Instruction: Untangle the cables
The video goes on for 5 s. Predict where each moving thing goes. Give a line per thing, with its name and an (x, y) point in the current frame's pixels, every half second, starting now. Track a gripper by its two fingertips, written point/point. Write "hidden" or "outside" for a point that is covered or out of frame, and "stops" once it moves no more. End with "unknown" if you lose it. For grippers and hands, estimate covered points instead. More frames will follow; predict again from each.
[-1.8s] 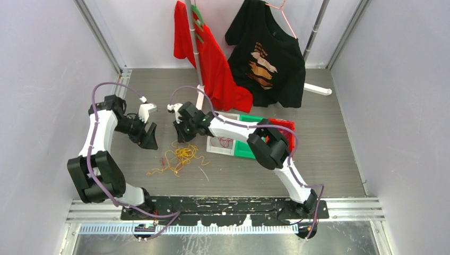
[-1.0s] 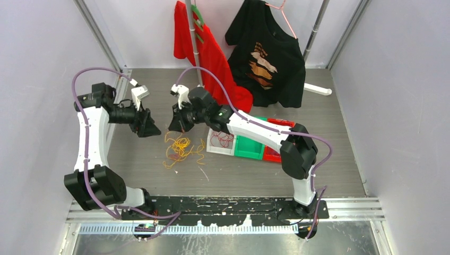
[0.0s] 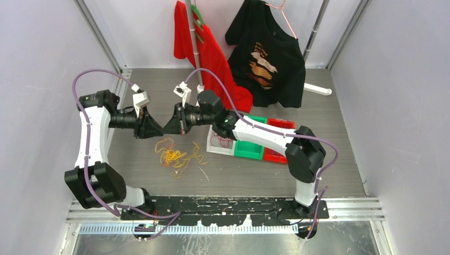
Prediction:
thin red cable: (172, 147) (173, 142) (173, 137) (174, 135) (172, 131) (171, 125) (170, 119) (164, 105) (179, 134) (179, 135) (183, 139)
yellow cable: (179, 156) (179, 154) (180, 151) (181, 150) (177, 151) (175, 143) (176, 129) (164, 111) (183, 144) (184, 145) (188, 147)
yellow cable: (172, 157) (173, 153) (174, 150) (176, 148) (170, 150) (169, 143) (174, 129) (164, 117) (182, 145) (183, 146) (186, 148)
robot's left gripper: (163, 129)/(164, 133) (162, 126)/(162, 126) (169, 120)/(169, 120) (169, 120)/(169, 120) (171, 119)/(171, 119) (163, 96)/(164, 96) (151, 84)/(151, 84) (122, 46)/(123, 46) (86, 6)/(87, 7) (157, 111)/(158, 111) (176, 146)/(178, 149)
robot's right gripper: (162, 132)/(162, 132) (170, 128)/(176, 124) (166, 132)/(176, 124) (172, 126)/(182, 119) (162, 128)/(173, 122) (174, 142)/(185, 136) (181, 142)/(189, 138) (180, 142)/(190, 137) (184, 148)/(195, 142) (184, 142)/(189, 139) (180, 142)/(184, 139)

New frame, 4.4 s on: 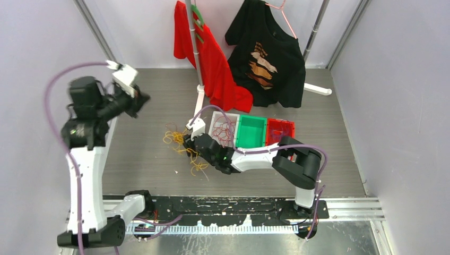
thin red cable: (179, 135) (182, 138) (185, 141) (185, 139) (184, 138) (186, 139) (188, 137) (188, 133) (197, 133) (206, 111) (211, 101)
yellow cable: (184, 145) (187, 147) (190, 148) (188, 146) (185, 144) (186, 144) (185, 143) (175, 139) (169, 143) (169, 144) (181, 160)
yellow cable: (182, 146) (185, 148) (188, 149) (184, 147) (181, 147) (182, 148) (179, 147) (167, 143) (159, 146) (160, 146) (163, 164)
robot's left gripper: (150, 95)/(150, 95) (175, 142)/(176, 145) (180, 154)/(180, 157) (181, 146)/(181, 147) (167, 134)/(167, 134) (173, 140)/(177, 153) (180, 141)/(180, 142) (138, 134)/(138, 134) (135, 148)/(135, 148) (137, 149)/(137, 149) (135, 148)/(147, 159)
robot's right gripper: (184, 143)/(190, 139) (180, 142)/(185, 138) (182, 137)/(184, 136) (180, 138)/(182, 137) (186, 131)/(190, 130) (185, 134)/(187, 134) (185, 135)/(186, 135) (191, 128)/(192, 127) (202, 119)/(203, 118) (200, 101)/(200, 101) (192, 71)/(192, 71)

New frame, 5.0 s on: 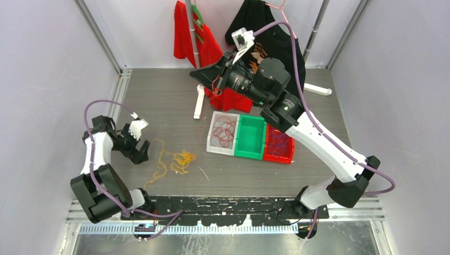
thin red cable: (212, 101) (195, 100) (176, 100) (176, 100) (179, 100) (181, 101) (170, 87) (161, 76) (160, 77) (158, 77) (154, 75)
yellow cable: (182, 161) (188, 154) (187, 151) (183, 151) (175, 144) (166, 132) (163, 127) (163, 126) (164, 125) (164, 124) (173, 133)
yellow cable: (163, 165) (167, 170) (168, 173) (166, 173) (165, 169) (165, 162) (166, 157) (166, 155) (166, 153) (166, 151) (168, 158)
robot's left gripper: (136, 146)/(148, 158) (170, 130)/(177, 146) (186, 125)/(193, 140) (189, 132)/(189, 133) (174, 114)/(174, 114) (164, 96)/(164, 96) (160, 84)/(160, 84) (163, 86)/(164, 86) (166, 89)/(167, 89) (168, 89)/(168, 89) (161, 80)/(162, 81)
robot's right gripper: (191, 72)/(191, 72) (165, 85)/(165, 85) (138, 66)/(138, 66) (135, 78)/(135, 78) (170, 96)/(179, 92) (193, 118)/(201, 111) (203, 125)/(214, 119) (175, 126)/(184, 116) (167, 121)/(174, 114) (163, 127)/(167, 124) (177, 137)/(177, 136)

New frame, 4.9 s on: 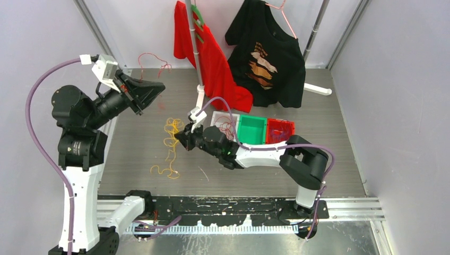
thin red cable: (154, 75) (157, 79) (161, 84) (192, 108) (204, 121) (204, 124) (198, 129) (186, 132) (179, 129) (176, 125) (175, 119)
yellow cable: (173, 131) (175, 142) (176, 153) stops
robot's left gripper: (163, 83)/(164, 84) (157, 75)/(158, 75) (172, 93)/(173, 93) (210, 123)/(211, 123) (206, 133)/(206, 133) (200, 142)/(200, 143) (204, 132)/(204, 132) (205, 114)/(207, 116) (204, 105)/(204, 106) (206, 101)/(206, 101) (205, 96)/(205, 96)
robot's right gripper: (175, 134)/(175, 134) (177, 145)/(182, 141) (189, 144)/(198, 137) (247, 111)/(257, 111) (223, 123)/(236, 109) (215, 131)/(220, 120) (209, 130)/(209, 130) (195, 131)/(195, 131) (188, 130)/(188, 130) (185, 124)/(192, 117) (180, 115)/(188, 108)

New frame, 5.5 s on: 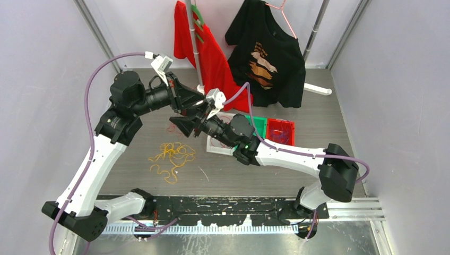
thin red cable: (180, 122) (198, 113) (215, 104) (225, 107) (223, 128) (222, 134) stops
robot's left gripper: (203, 94)/(204, 95) (199, 96)/(201, 98) (178, 110)/(193, 124) (160, 137)/(172, 146) (161, 138)/(173, 151) (159, 135)/(172, 148) (159, 134)/(171, 147) (155, 131)/(168, 142) (155, 132)/(166, 145) (154, 144)/(164, 156) (155, 146)/(162, 156)
robot's right gripper: (171, 117)/(177, 109) (198, 100)/(198, 100) (225, 97)/(225, 97) (228, 112)/(228, 112) (227, 122)/(227, 122) (230, 132)/(230, 132) (226, 132)/(227, 131) (222, 129)/(230, 127) (219, 124)/(227, 123) (223, 125)/(227, 125) (219, 114)/(229, 113)

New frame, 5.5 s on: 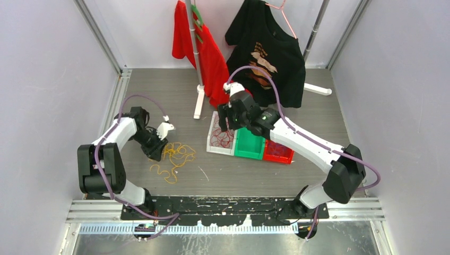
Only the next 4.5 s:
yellow cable: (179, 153) (177, 148) (176, 148) (176, 147) (188, 131) (203, 108) (206, 82) (228, 59) (254, 49) (236, 51)
yellow cable: (168, 165) (167, 161) (167, 160) (167, 158) (171, 136) (177, 127) (170, 123) (163, 136) (159, 162) (158, 163)
robot's left gripper: (158, 156)/(160, 160) (159, 151)/(159, 151) (158, 145)/(158, 146) (157, 148)/(157, 148) (145, 145)/(146, 145) (141, 159)/(141, 159) (132, 164)/(132, 165) (122, 163)/(122, 163) (123, 162)/(123, 162) (134, 145)/(134, 145)
robot's right gripper: (220, 124)/(234, 119) (213, 115)/(231, 109) (187, 151)/(195, 137) (185, 138)/(186, 136) (203, 115)/(203, 115) (217, 76)/(217, 76) (224, 41)/(224, 41) (251, 8)/(251, 8) outside (253, 21)/(253, 21)

